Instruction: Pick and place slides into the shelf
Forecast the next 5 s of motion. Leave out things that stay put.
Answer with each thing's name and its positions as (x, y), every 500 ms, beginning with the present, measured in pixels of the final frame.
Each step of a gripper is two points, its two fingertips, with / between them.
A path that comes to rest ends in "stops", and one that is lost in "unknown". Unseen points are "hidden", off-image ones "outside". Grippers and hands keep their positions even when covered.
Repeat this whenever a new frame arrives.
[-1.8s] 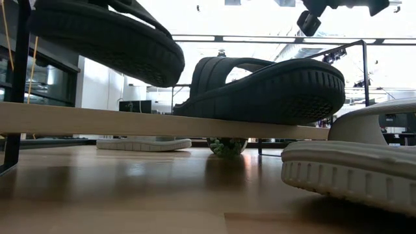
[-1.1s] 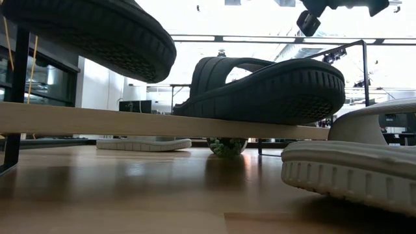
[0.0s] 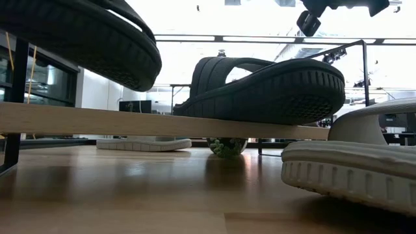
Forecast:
black slide sandal: (78, 36) (77, 34) (88, 64) stops
robot's left gripper: outside outside (110, 2)/outside (138, 14)/outside outside outside outside outside outside outside outside
robot's right gripper: outside outside outside outside outside outside outside outside (290, 18)/(289, 23) (267, 57)/(267, 61) (274, 74)/(275, 76)

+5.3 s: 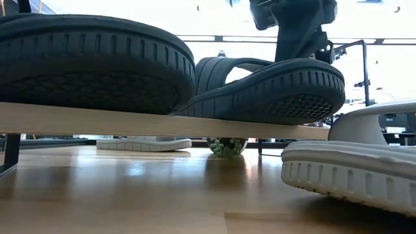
black slide sandal: (88, 64) (88, 64) (88, 64) (88, 64) (88, 64) (88, 64) (81, 58) stops
black slide sandal: (261, 92) (261, 92) (261, 92) (261, 92) (256, 89) (247, 84) (228, 85) stops
robot's right gripper: (279, 74)/(280, 76) (276, 97)/(278, 99) (257, 92)/(258, 94) (245, 89)/(246, 91) (268, 94)/(270, 96) (251, 85)/(252, 88) (232, 91)/(233, 94) (221, 92)/(222, 95) (204, 91)/(205, 93) (181, 43)/(182, 47) outside/(242, 0)

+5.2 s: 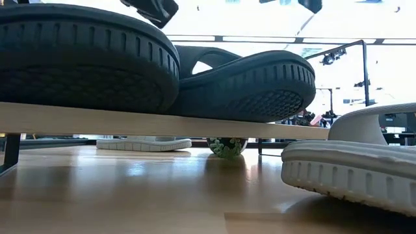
black slide sandal: (81, 58) (81, 58) (81, 58) (81, 58) (85, 59) (90, 60) (95, 62) stops
robot's left gripper: (163, 11)/(158, 7) (182, 47)/(181, 47) (189, 82)/(189, 82) (184, 105)/(183, 105) (165, 112)/(164, 112) (202, 75)/(202, 74) outside outside outside outside outside
robot's right gripper: outside/(260, 2) (305, 9)/(306, 11) (311, 3)/(312, 5) (311, 3)/(312, 5) (310, 3)/(311, 5) (327, 16)/(328, 18) (394, 19)/(396, 23) outside outside outside outside

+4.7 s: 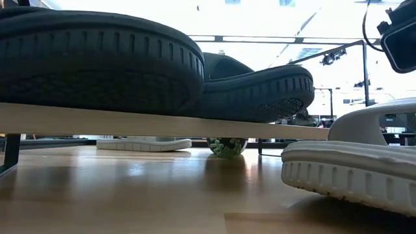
black slide sandal: (226, 91) (226, 91) (226, 91) (221, 92) (214, 94) stops
white slide sandal: (366, 159) (370, 161) (374, 162) (374, 121) (373, 69) (355, 50) (332, 40) (304, 55) (278, 63) (275, 66) (280, 68)
robot's right gripper: outside outside outside outside outside outside (318, 10)/(318, 10) (280, 28)/(280, 28) (259, 43)/(259, 43) (250, 48)/(250, 48) (249, 49)/(249, 49)

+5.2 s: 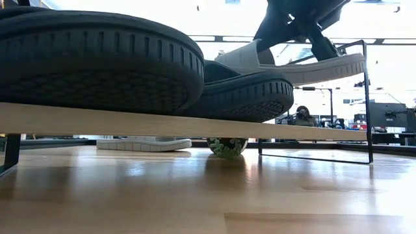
white slide sandal: (280, 70) (269, 93) (261, 92) (263, 93) (269, 97) (274, 101) stops
robot's right gripper: (252, 51)/(252, 51) (235, 73)/(235, 73) (219, 71)/(219, 71) (219, 75)/(219, 75) (217, 70)/(224, 79) (218, 76)/(226, 86) (224, 74)/(233, 83) (252, 47)/(261, 55) (306, 62)/(307, 62) (336, 82)/(336, 82) (338, 86)/(338, 86)

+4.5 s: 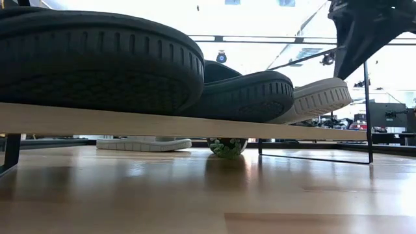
black slide sandal: (95, 62) (95, 63) (94, 63) (94, 64) (92, 63) (96, 67) (107, 72) stops
black slide sandal: (214, 94) (212, 93) (209, 93) (207, 93) (204, 93) (203, 95) (205, 99) stops
white slide sandal: (276, 103) (273, 103) (271, 102) (270, 102) (268, 102) (264, 103) (260, 105) stops
wooden shelf with black metal frame: (185, 118) (185, 118) (185, 118) (185, 118) (185, 118) (180, 119) (173, 120) stops
robot's right gripper: (336, 82)/(336, 82) (338, 86)/(338, 86) (332, 104)/(332, 104) (337, 105)/(337, 105) (327, 102)/(327, 102) (310, 100)/(310, 100) (271, 99)/(271, 99) (280, 92)/(280, 92) (270, 68)/(270, 68) outside outside

